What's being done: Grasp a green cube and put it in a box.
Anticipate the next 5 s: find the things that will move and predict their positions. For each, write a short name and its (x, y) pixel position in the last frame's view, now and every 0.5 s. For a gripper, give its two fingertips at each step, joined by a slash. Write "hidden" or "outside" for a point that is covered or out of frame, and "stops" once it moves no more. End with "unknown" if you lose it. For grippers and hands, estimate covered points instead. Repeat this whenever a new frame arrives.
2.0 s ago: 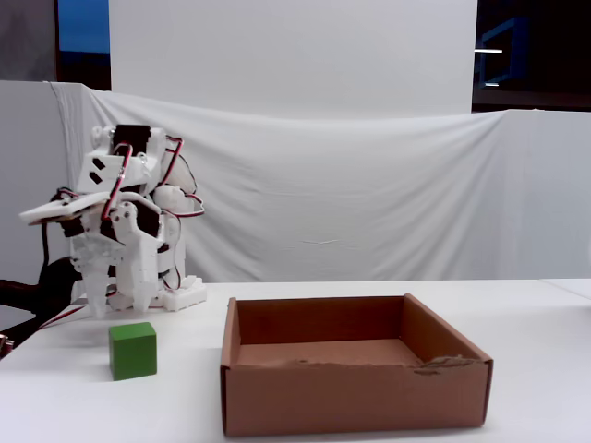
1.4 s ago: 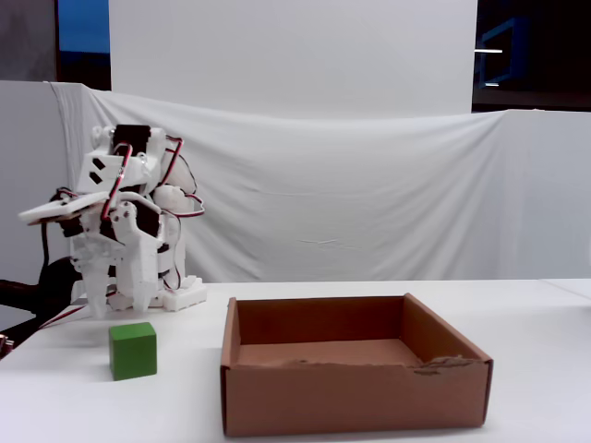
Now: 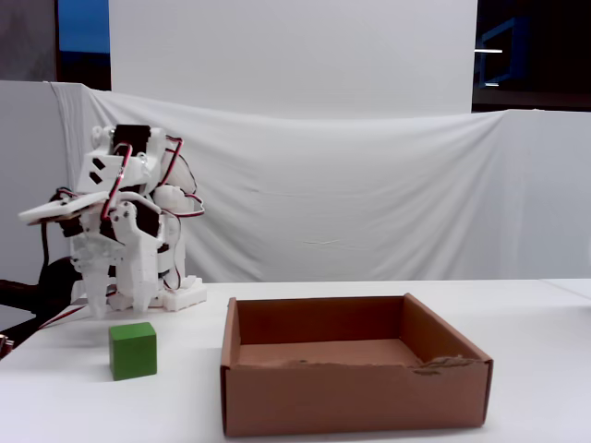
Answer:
white robot gripper: (99, 316)/(141, 310) (101, 316)/(144, 310) (110, 315)/(156, 309) (109, 312)/(162, 306) (100, 305)/(166, 299) (93, 311)/(169, 304) (92, 328)/(170, 317) (80, 336)/(161, 326) (80, 344)/(159, 334) (88, 352)/(162, 342) (96, 360)/(166, 350)

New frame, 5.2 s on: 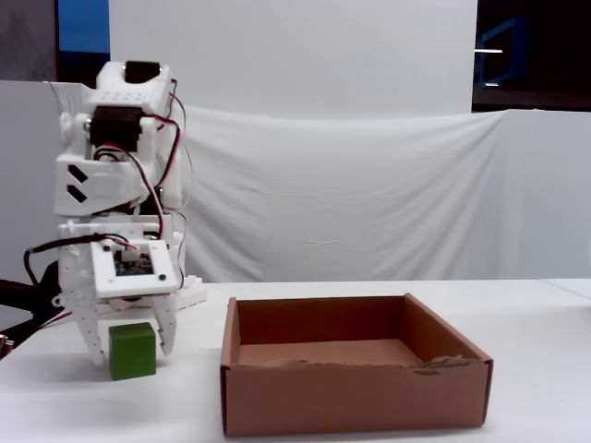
green cube: (133, 351) (131, 351) (131, 349) (137, 341) (146, 322) (177, 281) (228, 280) (274, 295) (291, 318) (298, 325) (304, 340)
white robot gripper: (99, 364)/(167, 353) (101, 366)/(161, 359) (104, 363)/(159, 357) (109, 352)/(163, 344) (119, 331)/(172, 323) (155, 287)/(203, 279) (207, 288)/(251, 275) (253, 306)/(294, 286) (270, 328)/(306, 303) (279, 334)/(312, 308) (274, 340)/(306, 318)

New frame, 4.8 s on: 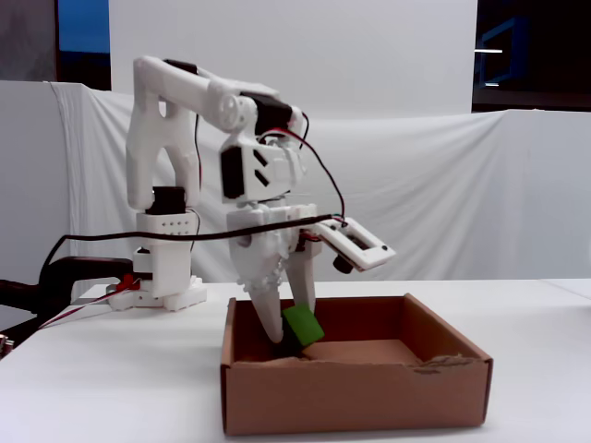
green cube: (296, 333) (307, 343) stops
white robot gripper: (277, 341)/(309, 315) (250, 318)/(288, 302) (182, 288)/(230, 280) (121, 300)/(169, 296) (108, 315)/(151, 314) stops

